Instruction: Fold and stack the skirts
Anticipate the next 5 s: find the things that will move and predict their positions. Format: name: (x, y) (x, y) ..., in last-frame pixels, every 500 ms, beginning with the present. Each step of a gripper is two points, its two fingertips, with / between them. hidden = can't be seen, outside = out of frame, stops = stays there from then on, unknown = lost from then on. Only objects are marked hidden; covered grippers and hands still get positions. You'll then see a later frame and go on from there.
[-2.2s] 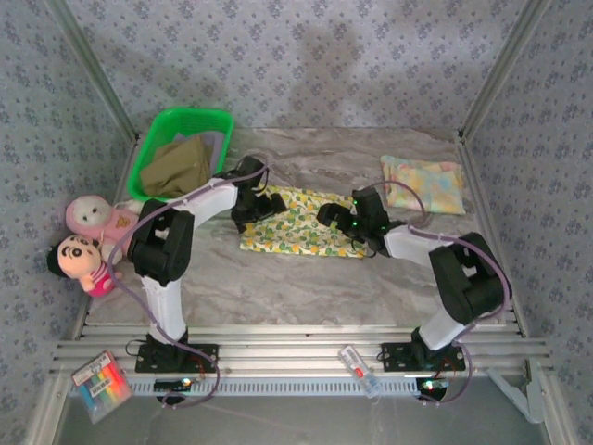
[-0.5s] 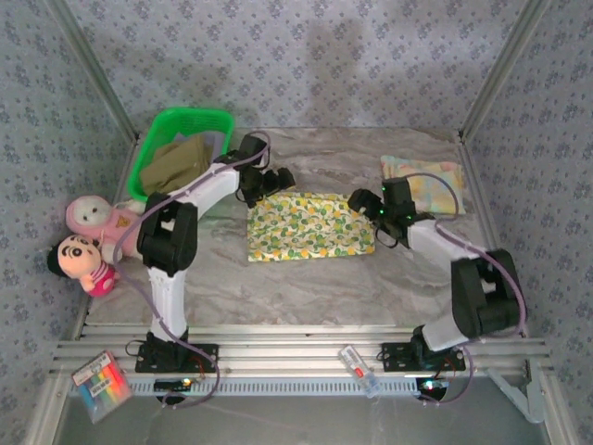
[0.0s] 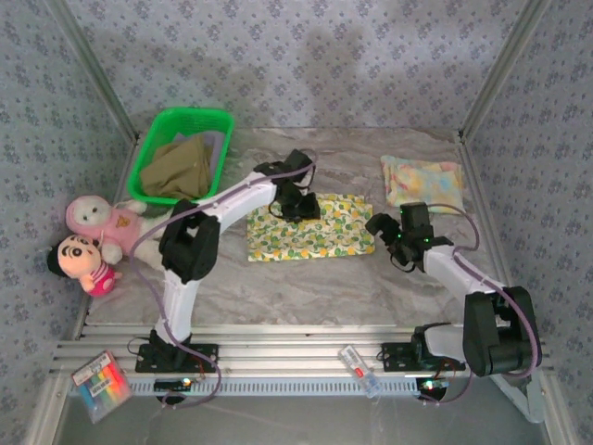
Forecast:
lemon print skirt: (309, 226) (309, 226) (309, 226) (309, 226) (309, 226) (308, 226) (300, 225) (289, 225) (283, 225) (282, 226) (278, 227)
robot's left gripper: (311, 221)/(316, 220) (314, 243)/(318, 242) (315, 243)/(318, 242) (314, 243)/(318, 242) (315, 243)/(318, 242) (313, 242)/(319, 240) (248, 231)/(256, 226) (258, 240)/(260, 239) (255, 240)/(257, 238) (253, 240)/(257, 237) (237, 231)/(243, 228)
robot's right gripper: (371, 226)/(392, 247) (358, 231)/(373, 253) (358, 231)/(372, 254) (358, 234)/(371, 257) (357, 230)/(367, 248) (365, 241)/(365, 242) (356, 220)/(357, 220) (285, 213)/(285, 212) (268, 235)/(268, 235) (272, 241)/(275, 238) (295, 209)/(298, 207)

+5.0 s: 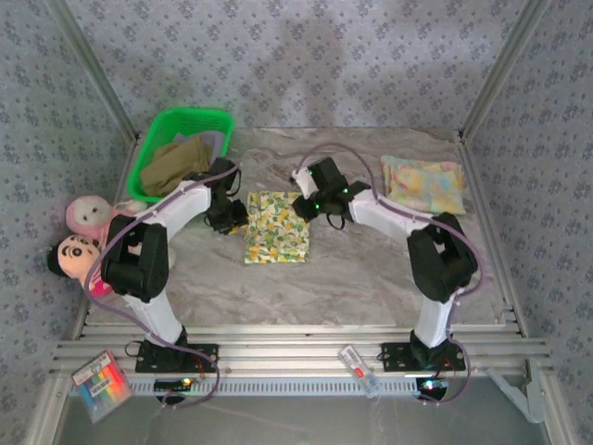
lemon print skirt: (278, 227) (280, 229) (285, 237) stops
robot's left gripper: (237, 230)/(243, 227) (263, 239)/(269, 237) (246, 219)/(259, 216) (267, 212)/(280, 213) (264, 217)/(273, 217) (269, 218)/(275, 217) (269, 218)/(275, 218) (269, 218)/(275, 218) (269, 218)/(276, 218) (265, 215)/(278, 213) (269, 253)/(279, 250)
robot's right gripper: (295, 208)/(298, 206) (298, 207)/(299, 207) (307, 239)/(318, 241) (314, 221)/(325, 219) (304, 220)/(312, 217) (305, 219)/(310, 217) (305, 216)/(310, 214) (300, 217)/(301, 217) (298, 206)/(298, 206) (300, 210)/(300, 210) (300, 210)/(301, 210)

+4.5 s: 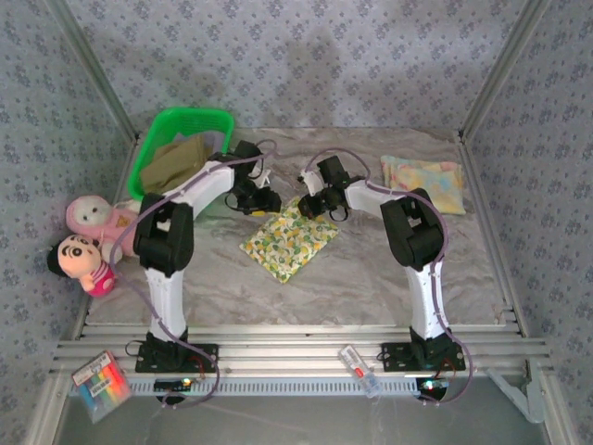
lemon print skirt: (289, 239) (288, 240) (287, 240) (285, 237) (283, 236) (280, 235) (280, 235) (280, 235) (290, 231) (328, 222) (385, 186)
robot's left gripper: (264, 215)/(278, 213) (269, 253)/(279, 250) (263, 251)/(272, 247) (261, 249)/(270, 245) (254, 240)/(265, 238) (250, 241)/(261, 239) (250, 241)/(261, 239) (250, 240)/(261, 238) (254, 231)/(273, 226) (245, 212)/(272, 200) (247, 203)/(273, 190)
robot's right gripper: (300, 210)/(300, 210) (300, 210)/(301, 210) (301, 208)/(314, 205) (278, 226)/(302, 225) (291, 219)/(314, 230) (312, 212)/(332, 218) (297, 221)/(312, 226) (300, 229)/(303, 230) (311, 225)/(312, 225) (355, 212)/(356, 212) (399, 176)/(400, 176)

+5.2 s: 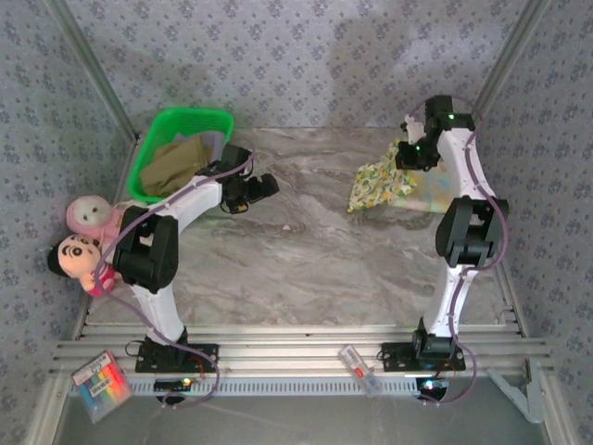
lemon print skirt: (383, 181) (410, 177) (416, 178) (421, 182) stops
olive green skirt: (177, 169) (177, 169) (177, 169) (177, 169) (178, 170) (179, 169) (193, 156) (270, 164) (303, 203) (305, 208) (305, 207)
robot's left gripper: (247, 204)/(273, 191) (243, 207)/(270, 194) (226, 209)/(255, 196) (192, 207)/(221, 192) (170, 175)/(195, 161) (190, 176)/(193, 175) (174, 128)/(175, 127) (308, 139)/(309, 139) (317, 226)/(340, 239) (237, 210)/(262, 196) (223, 207)/(249, 190)
robot's right gripper: (399, 167)/(400, 167) (427, 156)/(427, 156) (438, 181)/(439, 182) (443, 175)/(461, 176) (426, 154)/(461, 158) (395, 173)/(429, 178) (427, 168)/(454, 186) (416, 167)/(441, 183) (373, 193)/(397, 206) (303, 243)/(321, 232) (323, 270)/(329, 259)

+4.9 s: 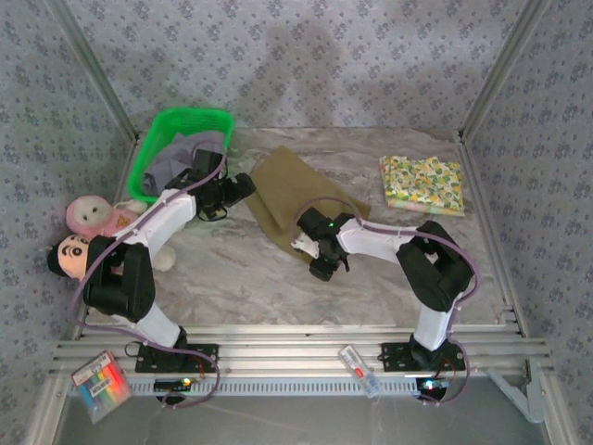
olive green skirt: (305, 208) (305, 205) (305, 209) (308, 215) (308, 215) (309, 213) (313, 201) (302, 179) (293, 169) (296, 208) (297, 222)
robot's left gripper: (223, 206)/(249, 189) (227, 218)/(251, 202) (240, 226)/(259, 214) (243, 229)/(262, 217) (251, 226)/(263, 218) (251, 224)/(252, 223) (231, 174)/(232, 173) (220, 91)/(220, 91) (207, 98)/(207, 98) (240, 116)/(241, 116) (248, 144)/(279, 138)
robot's right gripper: (323, 273)/(331, 259) (349, 254)/(349, 253) (331, 236)/(332, 235) (358, 255)/(358, 256) (357, 254)/(358, 254) (357, 254)/(358, 254) (361, 212)/(362, 212) (368, 138)/(368, 138) (367, 166)/(368, 165) (364, 170)/(367, 168) (336, 185)/(364, 181)

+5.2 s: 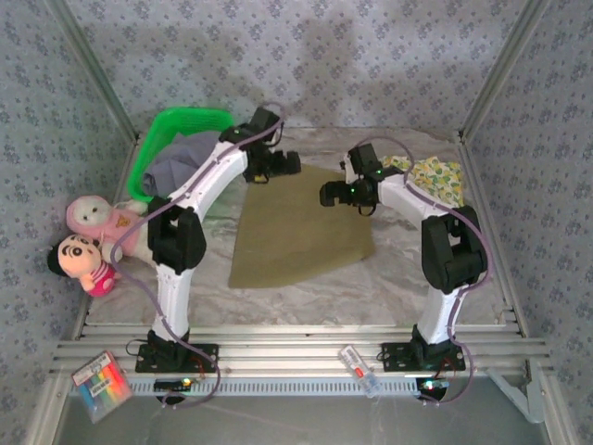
olive green skirt: (297, 222) (298, 212) (295, 199) (294, 202) (295, 204) (294, 208) (294, 212) stops
robot's left gripper: (262, 176)/(292, 170) (258, 219)/(285, 206) (255, 211)/(281, 198) (263, 214)/(291, 202) (263, 246)/(290, 231) (262, 246)/(288, 232) (239, 247)/(265, 230) (208, 265)/(223, 253) (219, 273)/(231, 263) (222, 271)/(226, 268) (227, 264)/(228, 263)
robot's right gripper: (326, 199)/(355, 199) (318, 194)/(344, 204) (343, 222)/(370, 232) (331, 220)/(359, 227) (330, 229)/(358, 238) (328, 227)/(355, 237) (327, 238)/(353, 251) (357, 222)/(382, 240) (385, 221)/(407, 243) (379, 222)/(401, 240) (359, 259)/(373, 267)

